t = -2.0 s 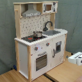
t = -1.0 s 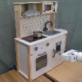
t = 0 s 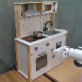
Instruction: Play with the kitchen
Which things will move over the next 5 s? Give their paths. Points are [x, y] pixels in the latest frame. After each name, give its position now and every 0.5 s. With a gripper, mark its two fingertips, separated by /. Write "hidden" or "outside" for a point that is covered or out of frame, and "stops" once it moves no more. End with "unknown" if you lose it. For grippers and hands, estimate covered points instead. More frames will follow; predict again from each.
gripper: [52, 49]/[57, 47] [49, 48]/[54, 46] [46, 46]/[50, 44] [43, 49]/[47, 47] [39, 49]/[44, 47] [37, 49]/[42, 47] [34, 49]/[39, 47] [33, 49]/[38, 47] [35, 48]/[35, 48] stops

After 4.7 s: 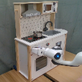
gripper: [36, 48]/[36, 48] [36, 48]/[36, 48] [36, 48]/[36, 48] [36, 48]/[36, 48] [36, 48]/[36, 48] [34, 47]/[38, 50] [37, 47]/[40, 51] [39, 49]/[43, 53] [43, 51]/[47, 55] [46, 51]/[49, 55] [48, 51]/[51, 56]

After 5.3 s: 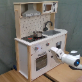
white oven door with window: [41, 63] [41, 63] [41, 63] [41, 63] [41, 63] [41, 63] [41, 63] [41, 63] [42, 63] [43, 63] [43, 64]
gripper: [49, 51]/[51, 56] [50, 50]/[51, 56] [50, 50]/[51, 56] [49, 50]/[50, 57] [48, 50]/[48, 56] [46, 49]/[46, 56] [45, 49]/[45, 56] [44, 51]/[44, 54] [45, 53]/[45, 53] [46, 54]/[46, 54] [46, 54]/[46, 54]

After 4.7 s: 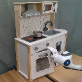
white oven door with window: [43, 64] [43, 64] [44, 65] [44, 65] [45, 66] stops
gripper: [46, 54]/[46, 54] [47, 54]/[47, 54] [47, 55]/[47, 55] [48, 56]/[48, 56] [48, 56]/[48, 56] [49, 57]/[49, 57] [50, 55]/[50, 61] [51, 55]/[51, 62] [53, 53]/[53, 59] [53, 50]/[54, 56] [54, 46]/[55, 53]

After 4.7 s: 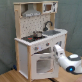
gripper: [54, 48]/[54, 55] [54, 45]/[55, 52] [55, 42]/[57, 49] [55, 40]/[58, 46] [56, 36]/[59, 42] [57, 32]/[61, 39] [58, 31]/[63, 37] [58, 33]/[64, 38] [58, 35]/[64, 39] [58, 36]/[65, 40] [58, 38]/[65, 40]

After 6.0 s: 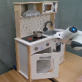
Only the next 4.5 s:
gripper: [55, 41]/[62, 43] [54, 43]/[60, 44] [52, 45]/[59, 46] [51, 48]/[58, 49] [49, 48]/[56, 49] [48, 49]/[54, 50] [50, 50]/[50, 50] [50, 52]/[50, 52] [50, 54]/[50, 54] [50, 56]/[50, 56]

